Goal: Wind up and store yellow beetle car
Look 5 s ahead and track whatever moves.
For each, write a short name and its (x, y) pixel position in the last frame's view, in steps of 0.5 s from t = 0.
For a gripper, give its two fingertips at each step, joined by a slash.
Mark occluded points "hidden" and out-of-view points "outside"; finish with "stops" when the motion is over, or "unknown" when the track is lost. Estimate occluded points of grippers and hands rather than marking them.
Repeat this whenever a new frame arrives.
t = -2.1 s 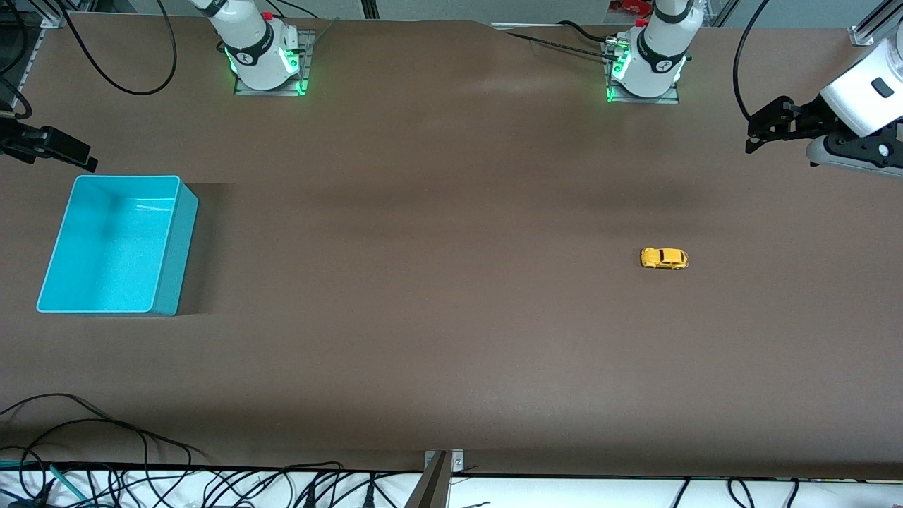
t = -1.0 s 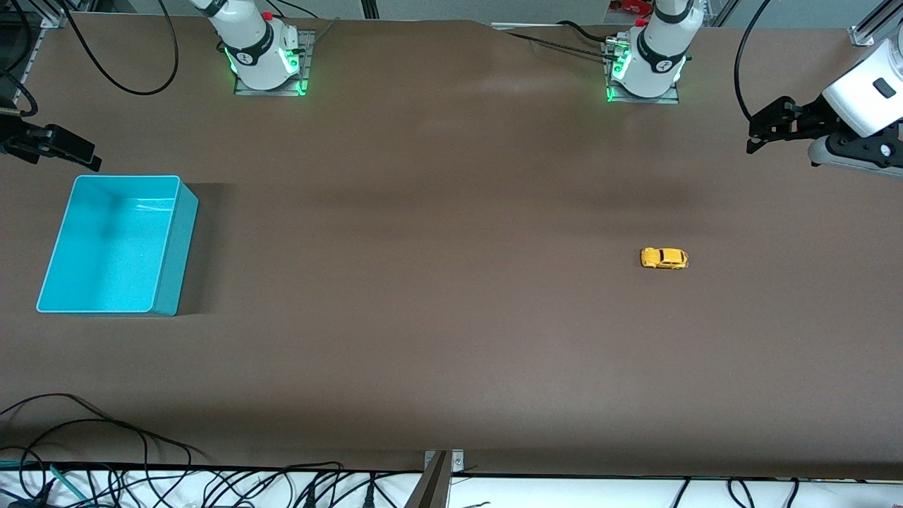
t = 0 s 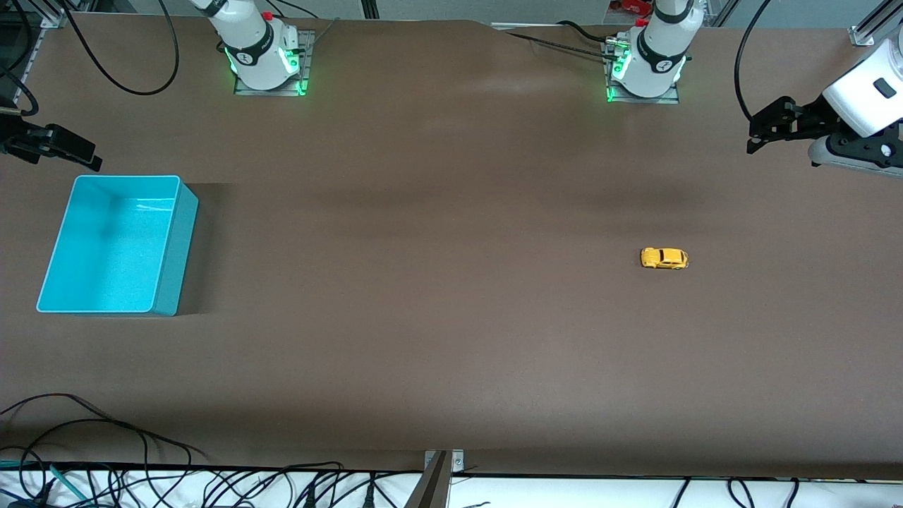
robot's left gripper: (752, 147)/(811, 159) (753, 147)/(811, 159) (753, 147)/(811, 159) (757, 157)/(815, 167) (736, 197)/(787, 205) (713, 207)/(759, 214) (690, 237)/(732, 243) (672, 230)/(711, 240) (667, 217)/(692, 245) (669, 228)/(678, 263) (667, 232)/(672, 266)

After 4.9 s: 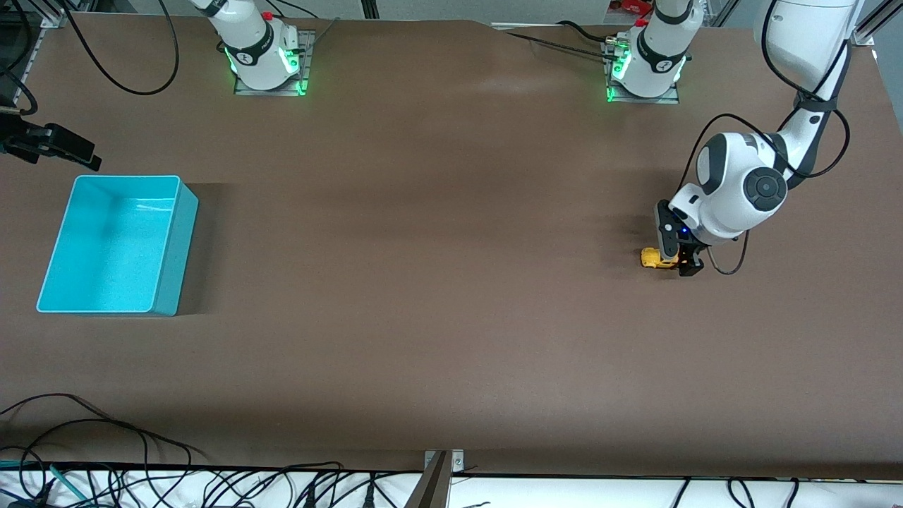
yellow beetle toy car: (665, 258) (663, 257) (662, 256) (664, 255) (673, 256) (694, 258) (713, 260) (723, 261) (709, 260) (623, 259) (471, 256)
robot's left gripper: (669, 232)/(674, 267) (666, 237)/(670, 264) (665, 246)/(666, 261) (666, 246)/(667, 261) (676, 247)/(678, 262) (700, 249)/(701, 264) (724, 251)/(727, 266) (727, 252)/(730, 267) (726, 250)/(732, 278) stops

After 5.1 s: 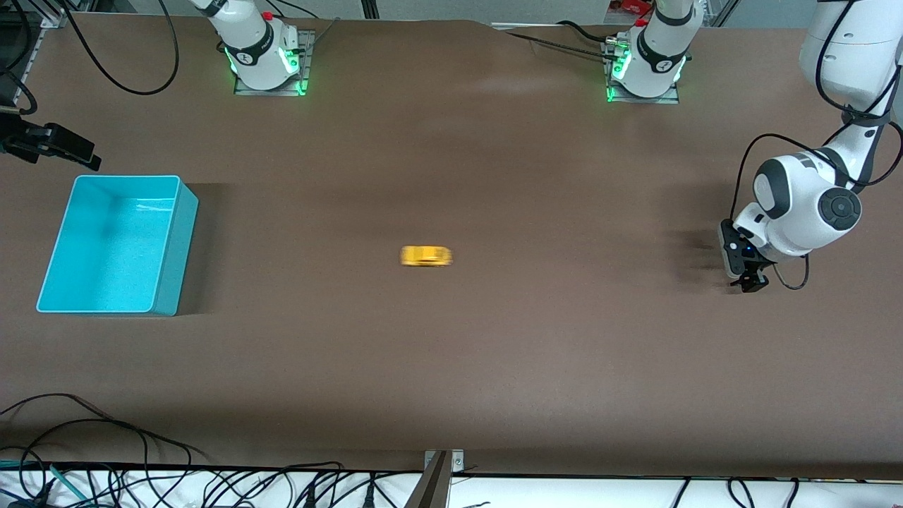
yellow beetle toy car: (426, 255) (274, 255) (213, 257) (213, 257) (213, 257) (213, 257) (213, 257) (213, 256) (213, 254) stops
robot's left gripper: (726, 249)/(734, 283) (728, 251)/(737, 286) (744, 256)/(756, 292) (763, 240)/(777, 279) (785, 215)/(811, 256) (811, 171)/(857, 211) (797, 151)/(855, 172) (787, 149)/(847, 162) stops
robot's right gripper: (39, 158)/(95, 164) (39, 158)/(95, 164) (47, 159)/(103, 165) (57, 166)/(112, 171) (97, 199)/(144, 214) (141, 216)/(172, 245) (165, 238)/(174, 276) (191, 236)/(191, 274) (209, 230)/(209, 265) (213, 241)/(212, 261) (209, 242)/(209, 260)

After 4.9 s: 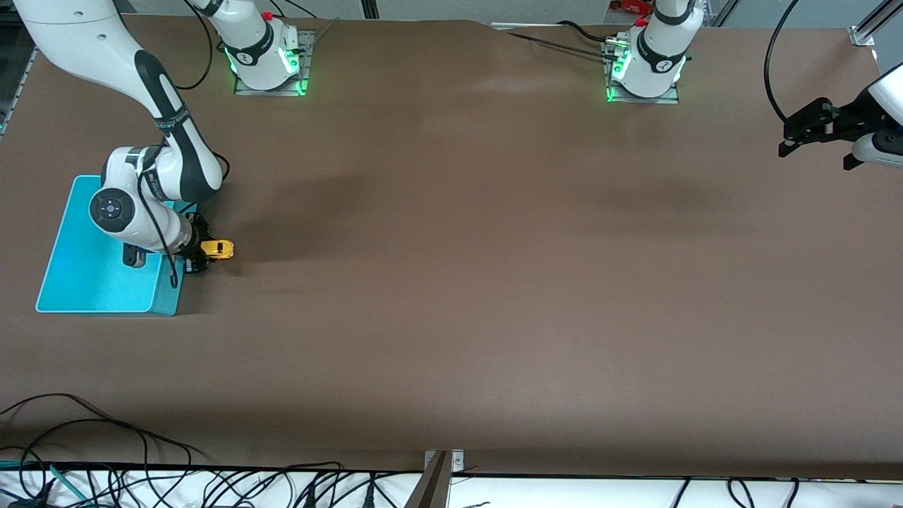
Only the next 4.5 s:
yellow beetle toy car: (210, 250) (186, 251) (157, 247) (128, 243) (136, 240) stops
robot's right gripper: (210, 242)/(210, 260) (181, 242)/(181, 262) (122, 226)/(124, 247) (123, 232)/(124, 250) (135, 231)/(136, 250) (125, 217)/(127, 253) (87, 183)/(101, 223) (58, 185)/(93, 220) (53, 192)/(104, 202) (69, 174)/(123, 177)

